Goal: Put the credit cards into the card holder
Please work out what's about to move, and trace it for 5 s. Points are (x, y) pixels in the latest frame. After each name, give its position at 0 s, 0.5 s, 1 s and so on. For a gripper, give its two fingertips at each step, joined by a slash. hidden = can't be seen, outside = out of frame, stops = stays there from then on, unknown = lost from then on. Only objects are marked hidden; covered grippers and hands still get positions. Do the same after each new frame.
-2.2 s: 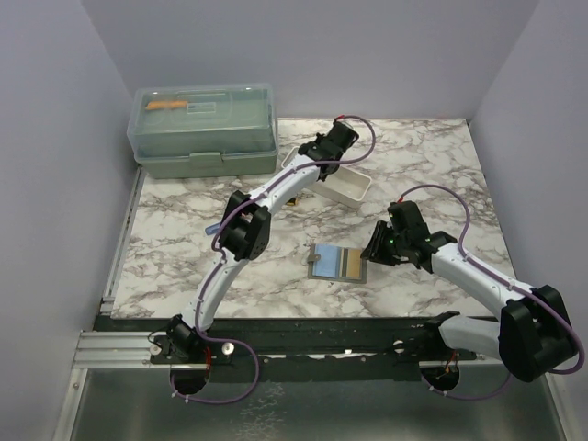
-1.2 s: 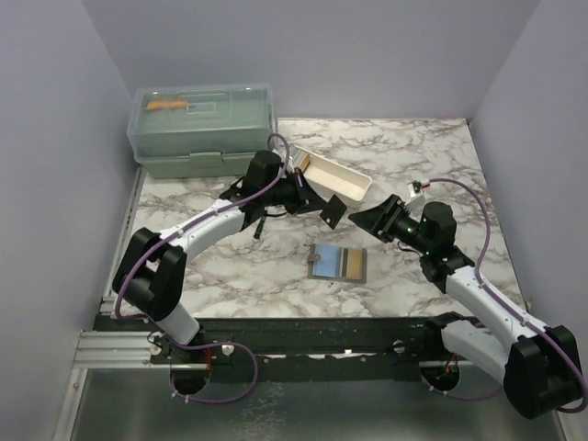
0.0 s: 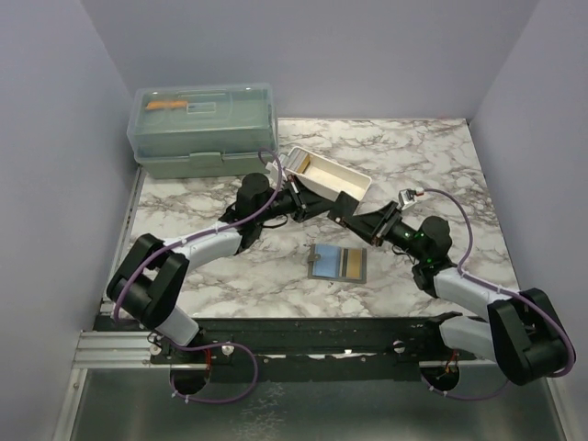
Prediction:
black credit card: (343, 208) (344, 229) (347, 262) (346, 268) (345, 268) (344, 268) (342, 264) (340, 262) (338, 261) (335, 261) (333, 261)
robot's left gripper: (334, 203)/(334, 203) (325, 226)/(333, 218) (327, 255)/(328, 255) (322, 258)/(323, 258) (322, 258)/(322, 258) (321, 258)/(321, 258) (322, 258)/(322, 258) (321, 258)/(323, 258) (312, 259)/(312, 258) stops
robot's right gripper: (346, 218)/(346, 222) (347, 233)/(347, 233) (352, 270)/(352, 270) (350, 272)/(350, 272) (349, 274)/(349, 274) (351, 273)/(351, 273) (349, 269)/(349, 269) (346, 265)/(346, 265) (342, 267)/(343, 267) (338, 265)/(343, 267) (332, 262)/(336, 264)

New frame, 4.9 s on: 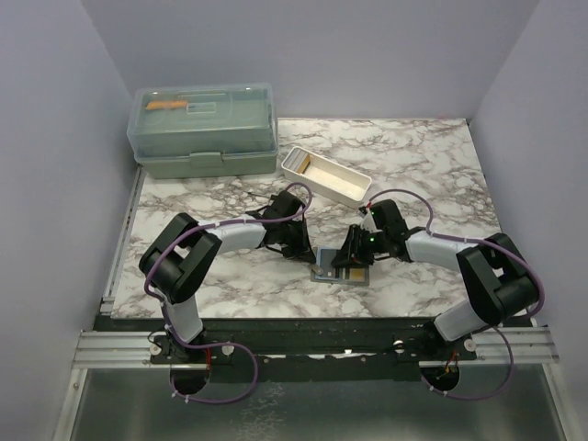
robot's left gripper: (315, 260)/(315, 260) (314, 260)/(315, 260) (313, 259)/(317, 258) (317, 257)/(324, 255) (321, 261)/(330, 259) (317, 253)/(330, 251) (315, 257)/(329, 254) (321, 260)/(334, 257) stops

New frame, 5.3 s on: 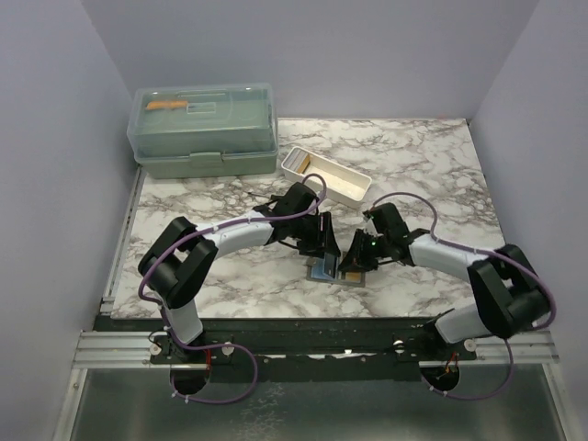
gold credit card: (304, 163) (304, 163) hidden hidden hidden hidden hidden hidden (319, 201) (324, 250) (327, 264)
robot's left gripper: (327, 256)/(340, 254) (353, 269)/(367, 267) (312, 195)/(334, 196) (298, 155)/(319, 164) (289, 157)/(306, 169) (293, 159)/(300, 163) (298, 160)/(300, 161) (310, 149)/(310, 149) (320, 197)/(320, 197) (323, 248)/(323, 248) (327, 260)/(327, 260)
robot's right gripper: (340, 267)/(341, 268) (368, 243)/(376, 247) (358, 256)/(367, 260) (354, 257)/(364, 260) (353, 258)/(363, 261) (353, 257)/(363, 260) (352, 257)/(362, 260) (352, 257)/(362, 260) (345, 254)/(351, 256) (348, 265)/(348, 265) (348, 265)/(348, 265)

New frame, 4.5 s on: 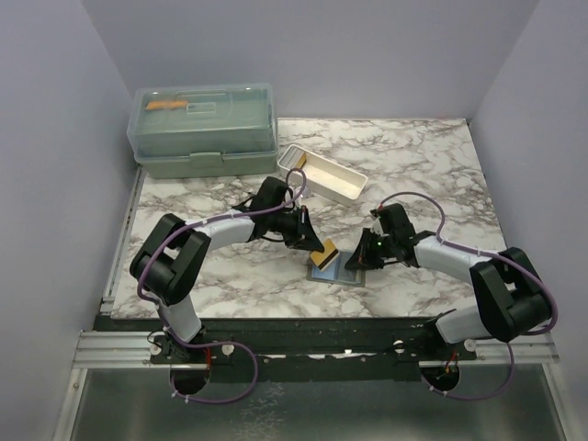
gold credit card: (324, 254) (327, 265) (328, 263) (330, 261) (334, 259) (336, 258) (335, 255) stops
robot's left gripper: (323, 248)/(323, 248) (327, 260)/(327, 260) (325, 257)/(325, 257) (328, 257)/(328, 257) (333, 255)/(333, 255) (336, 255)/(336, 255) (335, 251)/(335, 251) stops
robot's right gripper: (348, 265)/(348, 265) (348, 265)/(348, 265) (349, 265)/(349, 265) (355, 264)/(357, 265) (360, 268)/(361, 269) (358, 268)/(359, 268) (357, 266)/(357, 266) (352, 264)/(358, 267) (346, 266)/(347, 267) (345, 265)/(346, 266) (347, 263)/(353, 266)

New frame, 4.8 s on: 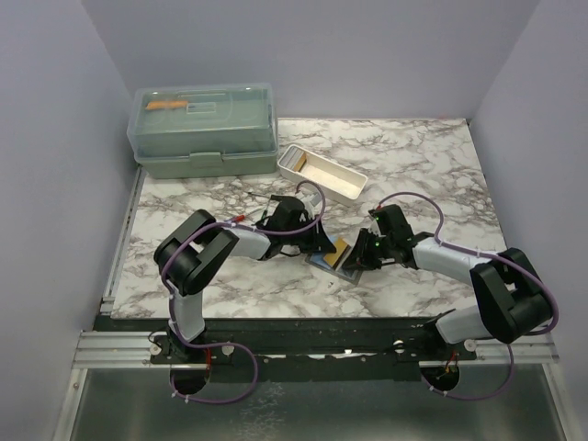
gold credit card: (337, 253) (338, 254) (340, 257) (339, 259) (337, 261) (337, 264) (338, 267) (339, 269) stops
grey card holder with blue sleeves: (335, 259) (336, 259) (334, 259) (332, 260) (330, 261) (329, 263) (328, 266) (327, 269) stops
robot's left gripper: (335, 249)/(335, 249) (336, 250)/(336, 250) (336, 255)/(339, 255) (337, 257)/(350, 258) (335, 259)/(352, 261) (330, 260)/(354, 264) (331, 266)/(356, 269) (324, 252)/(349, 254) (291, 257)/(317, 258) (298, 266)/(303, 266) (302, 267)/(305, 267)
robot's right gripper: (345, 265)/(346, 266) (360, 267)/(365, 270) (359, 268)/(360, 269) (359, 268)/(360, 268) (359, 268)/(359, 268) (360, 269)/(360, 269) (360, 269)/(360, 269) (361, 269)/(361, 269) (353, 264)/(364, 271) (344, 259)/(357, 267) (342, 260)/(351, 269)

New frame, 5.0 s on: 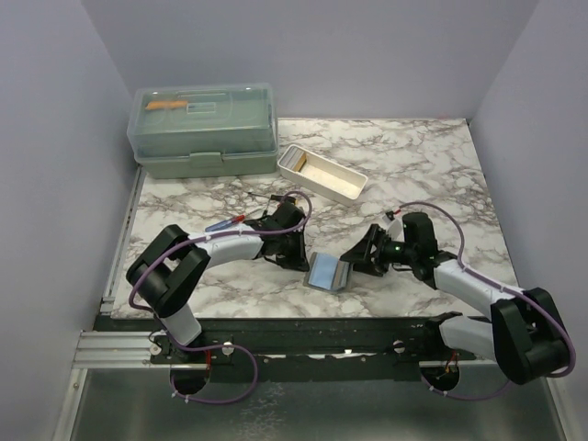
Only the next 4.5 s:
robot's left gripper: (305, 269)/(308, 268) (318, 272)/(321, 272) (307, 272)/(320, 270) (308, 270)/(316, 269) (309, 266)/(315, 265) (310, 265)/(310, 265) (322, 268)/(322, 268) (326, 271)/(326, 271) stops
robot's right gripper: (341, 258)/(350, 267) (334, 261)/(343, 270) (334, 268)/(340, 273) (334, 271)/(336, 273) (333, 271)/(335, 273) stops

